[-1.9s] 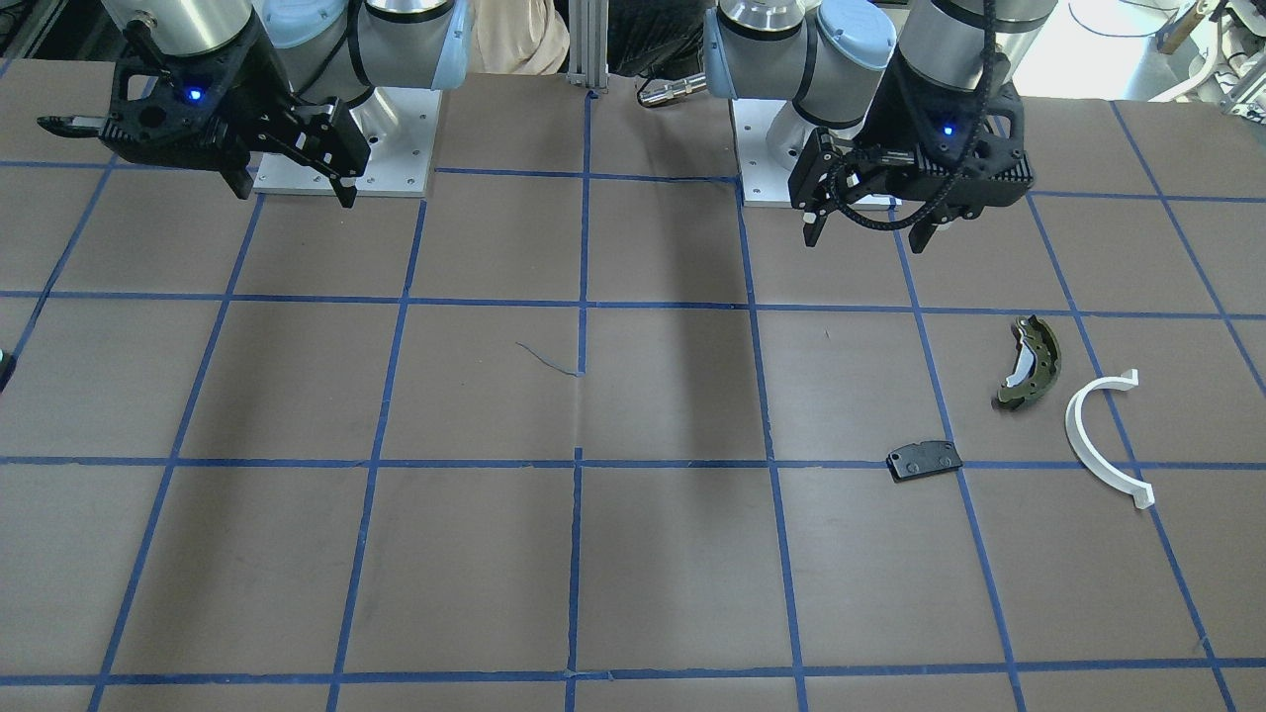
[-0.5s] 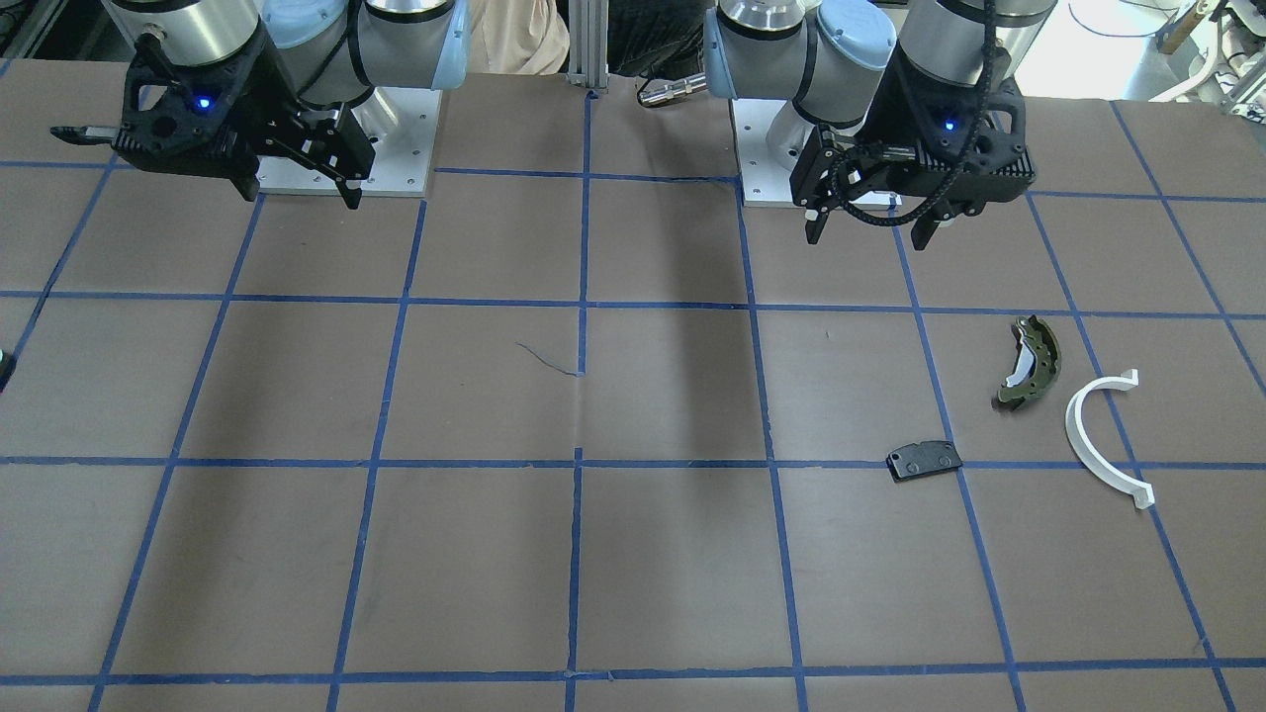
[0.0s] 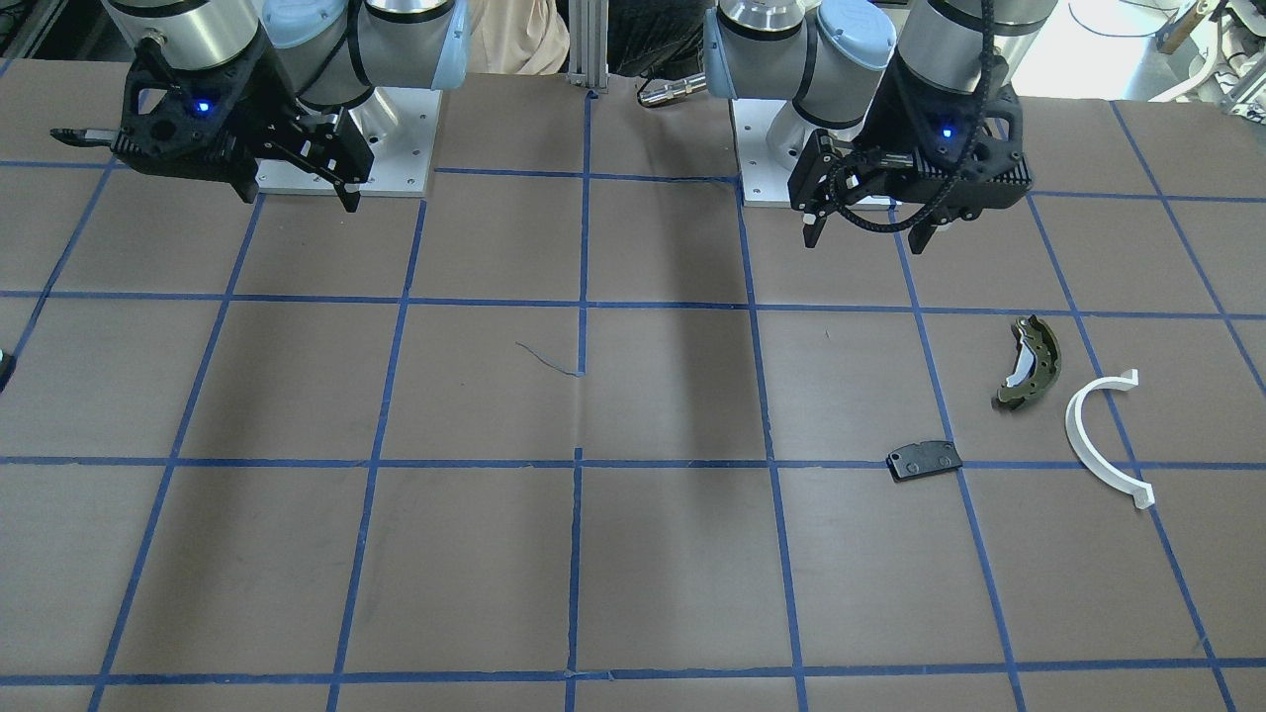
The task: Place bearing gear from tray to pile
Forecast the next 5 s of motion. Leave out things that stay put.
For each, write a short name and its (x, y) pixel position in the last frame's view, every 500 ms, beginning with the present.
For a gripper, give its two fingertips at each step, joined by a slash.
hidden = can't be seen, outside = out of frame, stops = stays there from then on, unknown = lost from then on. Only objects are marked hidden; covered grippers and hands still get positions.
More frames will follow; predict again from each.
robot's right gripper: (351, 207)/(258, 199) (287, 219)/(195, 201) (158, 245)/(77, 212) (21, 285)/outside outside outside outside outside outside outside outside

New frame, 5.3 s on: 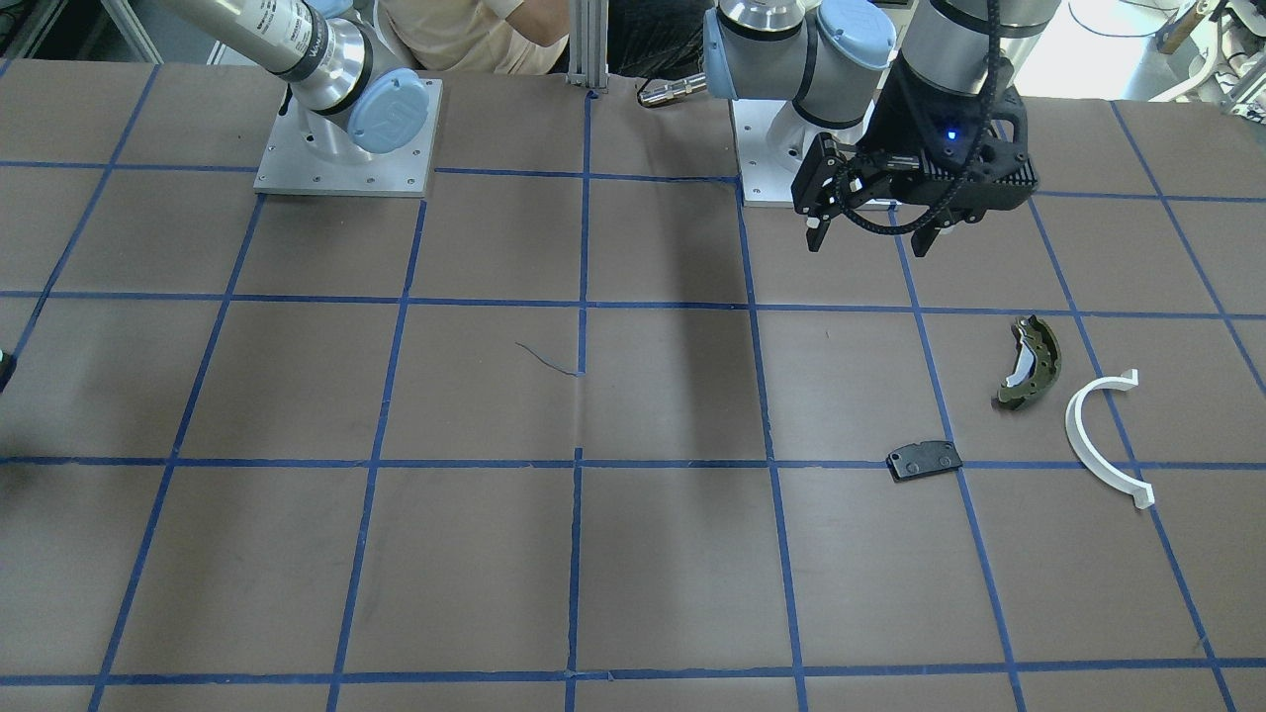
robot's left gripper: (911, 251)/(815, 246) (911, 250)/(815, 245) (909, 251)/(813, 246) (909, 249)/(813, 244) (908, 249)/(813, 244) (908, 249)/(812, 244) (909, 247)/(813, 242) (909, 246)/(813, 240) (910, 246)/(814, 241) (907, 245)/(812, 239) (865, 303)/(781, 299)
robot's right gripper: outside outside outside outside (40, 475)/(30, 469) (259, 481)/(247, 477) (438, 449)/(426, 447) (556, 416)/(545, 413) (621, 405)/(611, 404) (641, 405)/(626, 403) (633, 425)/(580, 419)

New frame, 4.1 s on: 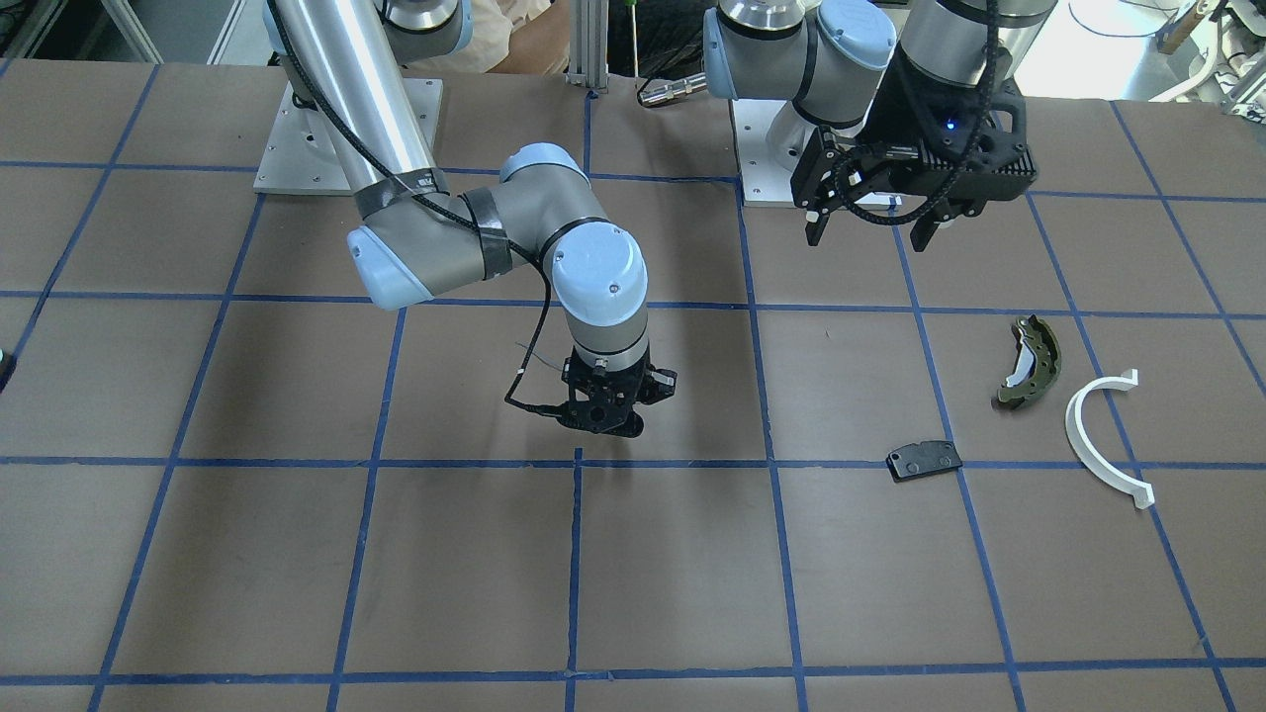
robot's left gripper: (910, 246)/(814, 241) (907, 248)/(812, 241) (843, 322)/(762, 318) (731, 383)/(661, 380) (683, 402)/(617, 398) (678, 409)/(615, 405) (676, 423)/(616, 419) (666, 428)/(639, 426) (691, 436)/(669, 435) (814, 425)/(791, 425) (918, 402)/(895, 400)
robot's right gripper: (629, 405)/(619, 404) (642, 405)/(625, 403) (617, 435)/(553, 425) (472, 453)/(399, 435) (297, 462)/(224, 442) (159, 442)/(80, 433) (5, 400)/outside outside outside outside outside

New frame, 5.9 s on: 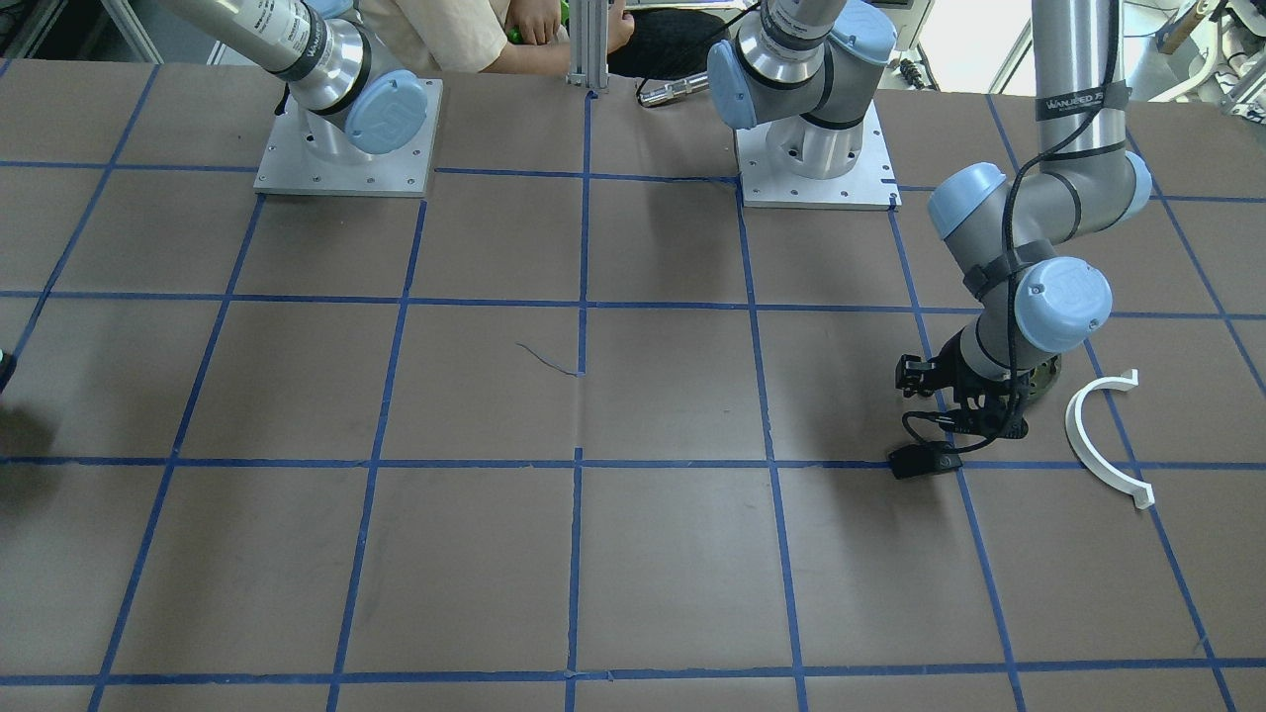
robot's left gripper: (955, 397)/(906, 392) (960, 398)/(891, 389) (926, 355)/(848, 349) (889, 274)/(798, 272) (880, 250)/(786, 246) (882, 247)/(787, 243) (885, 244)/(790, 240) (886, 242)/(790, 239) (886, 239)/(791, 235) (882, 258)/(789, 255) (829, 310)/(748, 309)
robot's right gripper: outside outside outside outside (63, 427)/(42, 429) (294, 426)/(274, 426) (501, 395)/(483, 394) (600, 402)/(583, 400) (625, 382)/(609, 381) (632, 380)/(597, 378) (608, 404)/(535, 404)

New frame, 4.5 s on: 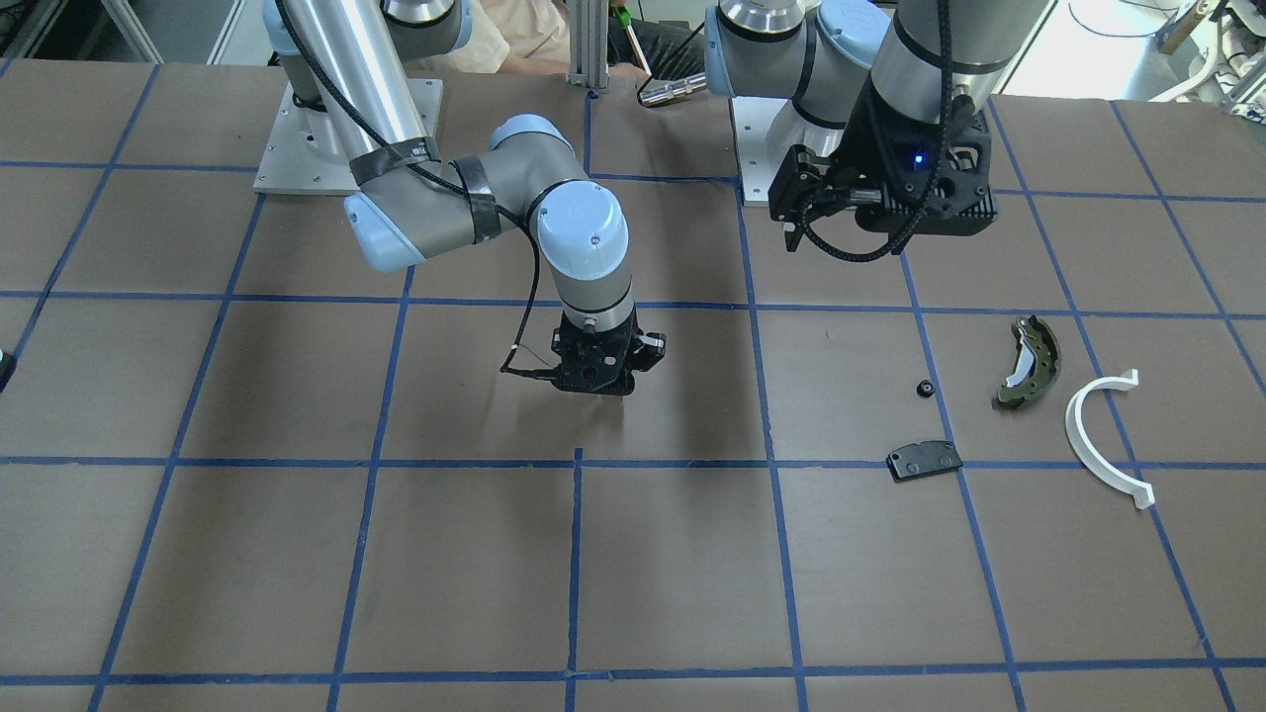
robot's left gripper: (881, 259)/(789, 256) (826, 313)/(746, 311) (730, 358)/(661, 358) (672, 372)/(607, 368) (661, 385)/(597, 381) (653, 391)/(602, 388) (637, 395)/(619, 393) (663, 411)/(645, 409) (755, 405)/(737, 405) (874, 398)/(856, 398) (958, 389)/(941, 388)
robot's right gripper: (633, 380)/(597, 378) (606, 405)/(533, 405) (432, 397)/(348, 400) (357, 313)/(267, 314) (346, 261)/(251, 262) (339, 248)/(242, 250) (337, 248)/(239, 249) (334, 250)/(236, 250) (339, 244)/(241, 244) stops

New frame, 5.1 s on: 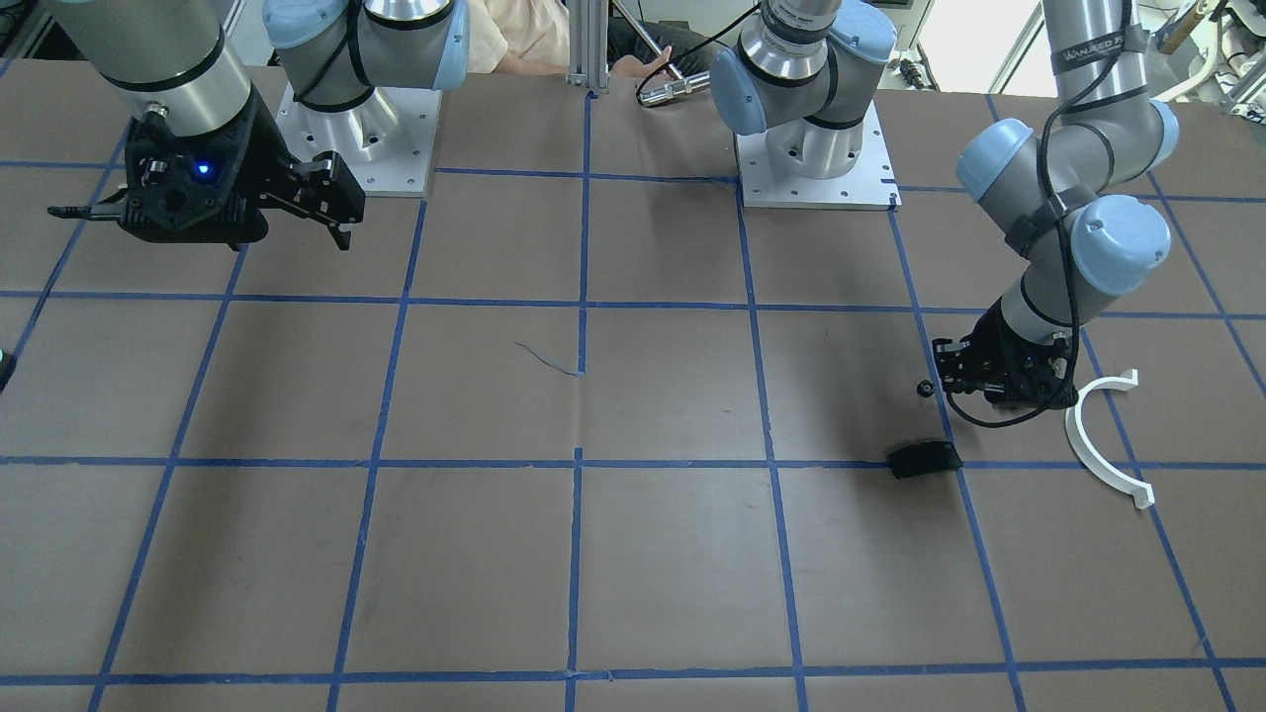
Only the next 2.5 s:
robot's left gripper: (961, 388)/(944, 387) (963, 383)/(944, 382) (988, 377)/(929, 373) (978, 336)/(900, 335) (878, 261)/(792, 266) (859, 231)/(769, 231)

